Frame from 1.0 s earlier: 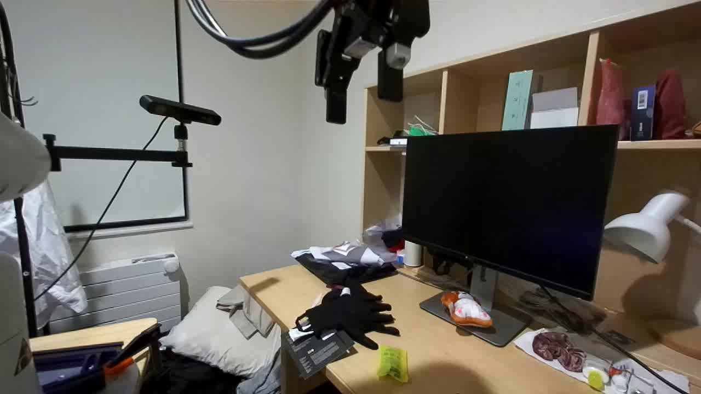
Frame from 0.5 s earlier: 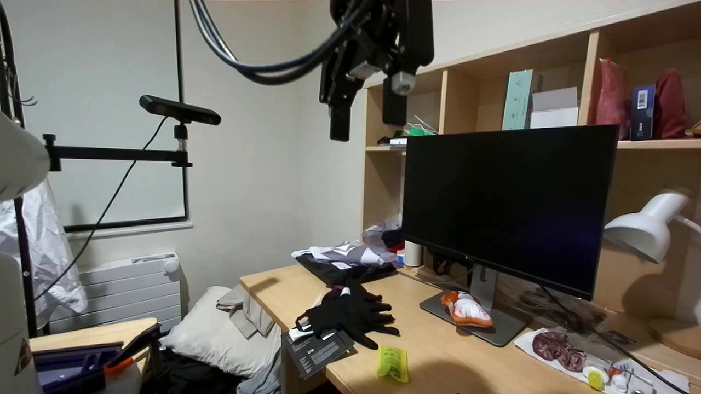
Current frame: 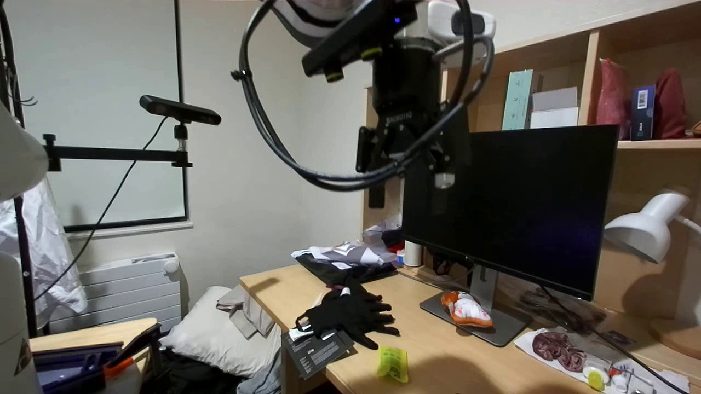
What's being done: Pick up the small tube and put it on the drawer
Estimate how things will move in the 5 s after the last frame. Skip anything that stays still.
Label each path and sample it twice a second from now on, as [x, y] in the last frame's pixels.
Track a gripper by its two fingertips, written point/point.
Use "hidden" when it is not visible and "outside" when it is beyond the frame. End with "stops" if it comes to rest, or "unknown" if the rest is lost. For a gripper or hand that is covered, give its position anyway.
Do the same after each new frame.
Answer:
gripper: [434, 212]/[380, 209] [449, 295]/[393, 277] [450, 296]/[393, 278] [449, 328]/[394, 307] [473, 362]/[417, 341] outside/[435, 370] outside/[438, 381] outside/[435, 382] outside/[430, 390] outside/[430, 377] [477, 384]/[446, 365]

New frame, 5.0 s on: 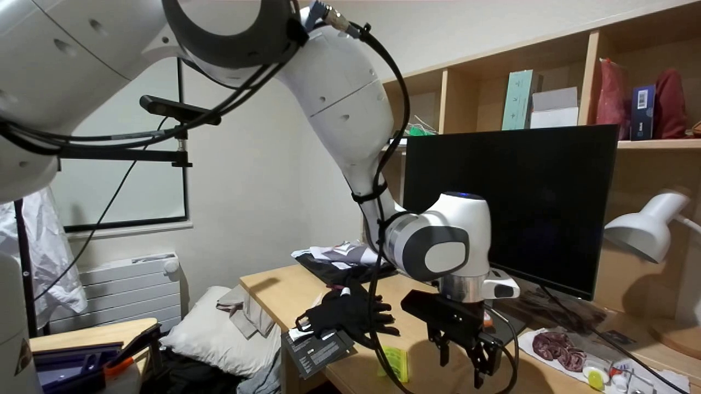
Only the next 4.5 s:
gripper: [477, 384]/[446, 365] outside/[445, 377] outside/[438, 389] outside outside outside outside outside outside outside

